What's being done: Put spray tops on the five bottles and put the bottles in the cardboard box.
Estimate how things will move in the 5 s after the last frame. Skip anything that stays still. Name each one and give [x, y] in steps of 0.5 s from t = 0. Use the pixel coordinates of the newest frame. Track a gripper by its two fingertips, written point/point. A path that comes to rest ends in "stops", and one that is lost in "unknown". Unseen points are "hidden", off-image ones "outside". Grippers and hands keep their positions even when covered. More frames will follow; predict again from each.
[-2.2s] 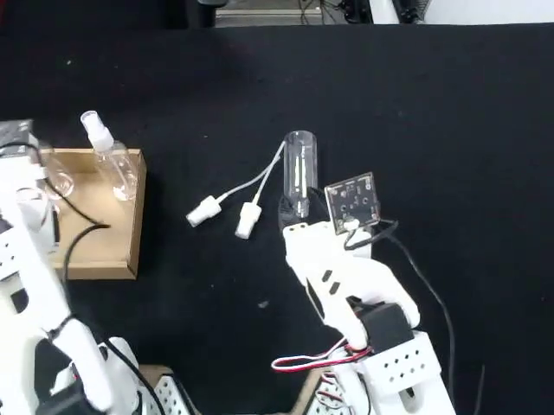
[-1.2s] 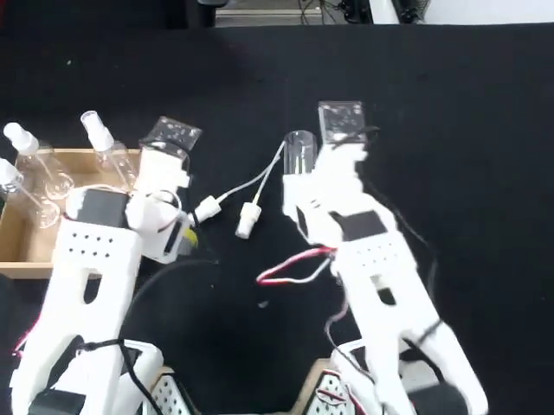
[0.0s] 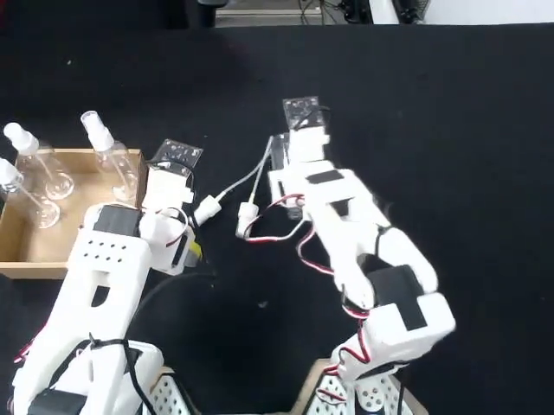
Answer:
clear plastic bottle: [289, 172] [291, 228] [293, 284] [303, 296] [314, 297] [314, 297] [316, 298] [309, 301] [290, 309] [276, 322] [263, 335]
left gripper: [180, 228]/[194, 263] [179, 235]/[189, 273] [178, 242]/[184, 283] [217, 255]/[215, 296] [267, 270]/[255, 309] [303, 279]/[287, 316] [318, 282]/[304, 316] [311, 285]/[300, 317] [293, 293]/[288, 327] [286, 303]/[290, 337] [279, 312]/[292, 347]
right gripper: [276, 176]/[306, 169] [286, 236]/[305, 217] [297, 295]/[303, 265] [350, 295]/[356, 267] [414, 281]/[422, 258] [443, 293]/[455, 273] [454, 295]/[467, 277] stops

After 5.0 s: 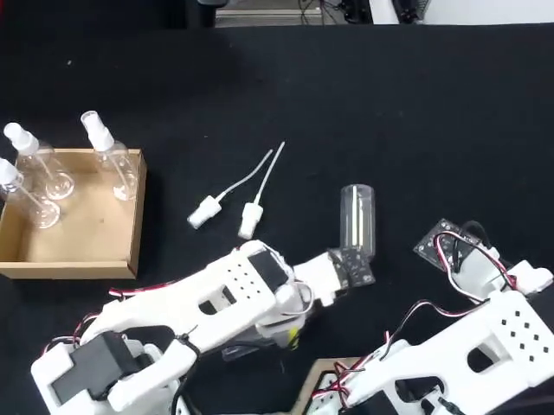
clear plastic bottle: [263, 335] [263, 335] [259, 327] [244, 307] [215, 293] [182, 287] [151, 282] [136, 283] [127, 283] stops
left gripper: [279, 312]/[292, 347] [276, 312]/[291, 345] [271, 305]/[286, 336] [256, 284]/[273, 314] [222, 269]/[245, 295] [182, 263]/[212, 282] [148, 258]/[182, 272] [133, 261]/[168, 268] [119, 259]/[156, 262] stops
right gripper: [454, 295]/[467, 277] [454, 295]/[467, 277] [451, 297]/[464, 278] [422, 285]/[432, 265] [372, 271]/[379, 248] [321, 263]/[324, 237] [276, 253]/[275, 224] [255, 236]/[258, 212] [244, 221]/[261, 211] [248, 210]/[265, 200] [253, 199]/[268, 189]

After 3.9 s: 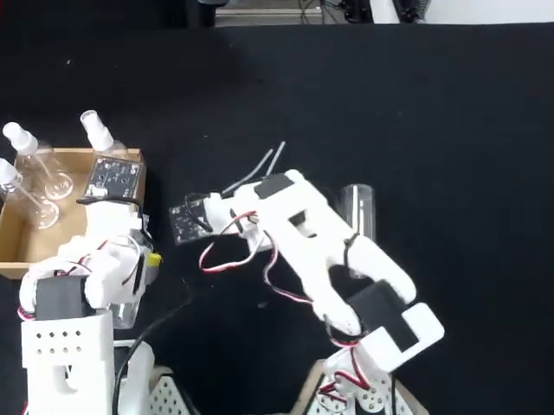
clear plastic bottle: [127, 283] [127, 283] [127, 283] [127, 283] [155, 248] [183, 214] [211, 179] [211, 171] stops
white spray top with tube: [259, 198] hidden hidden hidden hidden hidden [264, 57] [241, 63] [238, 66] [236, 68] [231, 76]
left gripper: [119, 259]/[156, 262] [119, 259]/[156, 262] [119, 259]/[156, 262] [119, 259]/[156, 262] [148, 223]/[187, 231] [177, 187]/[218, 199] [206, 150]/[248, 168] [203, 143]/[247, 159] stops
right gripper: [243, 223]/[261, 214] [248, 212]/[264, 202] [252, 201]/[267, 191] [256, 190]/[271, 180] [253, 132]/[274, 122] [249, 73]/[277, 65] [246, 15]/[280, 8] [220, 26]/[254, 19] [218, 27]/[254, 22] [217, 33]/[255, 29] [211, 40]/[249, 36]

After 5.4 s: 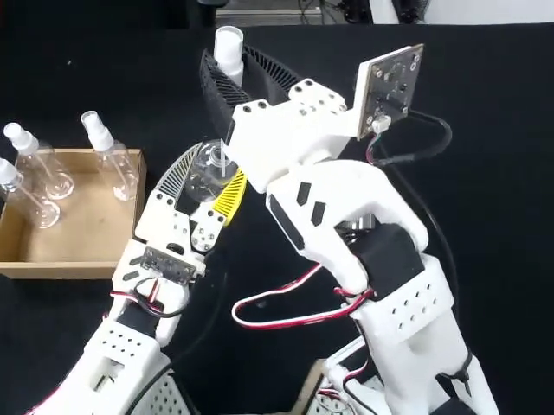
clear plastic bottle: [211, 171] [211, 171] [211, 171] [211, 171] [211, 171] [207, 171] [184, 168] [127, 159] [38, 179] hidden hidden
white spray top with tube: [227, 86] [232, 82] [237, 78] [235, 96] [224, 147] [218, 160] [189, 151] [116, 142] [25, 164] hidden hidden
left gripper: [203, 143]/[247, 159] [203, 143]/[247, 159] [203, 143]/[247, 159] [203, 143]/[247, 159] [203, 143]/[247, 159] [197, 142]/[242, 157] [168, 137]/[216, 146] [104, 138]/[153, 135] [18, 159]/[62, 145] outside outside
right gripper: [206, 51]/[242, 46] [213, 47]/[250, 43] [219, 42]/[257, 40] [215, 62]/[252, 55] [195, 118]/[230, 97] [209, 138]/[247, 116] [295, 146]/[335, 136] [291, 173]/[328, 163] [281, 187]/[316, 176] [279, 190]/[313, 179] [278, 191]/[313, 180]

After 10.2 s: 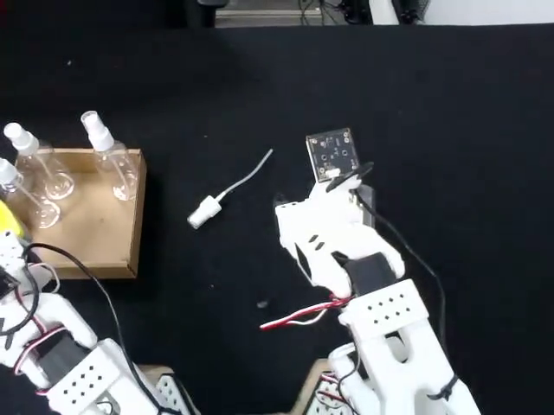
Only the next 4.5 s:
clear plastic bottle: hidden hidden [2, 217] [8, 222] [15, 229] [20, 232] [20, 237] [18, 245] stops
white spray top with tube: hidden hidden hidden hidden [4, 215] [8, 218] [7, 223] [6, 231] stops
left gripper: [0, 233]/[0, 198] [0, 219]/[0, 187] [0, 211]/[4, 182] [0, 215]/[14, 189] [0, 220]/[25, 198] [0, 224]/[30, 202] [0, 227]/[30, 205] [0, 232]/[29, 207] [0, 231]/[42, 201] [0, 228]/[35, 196]

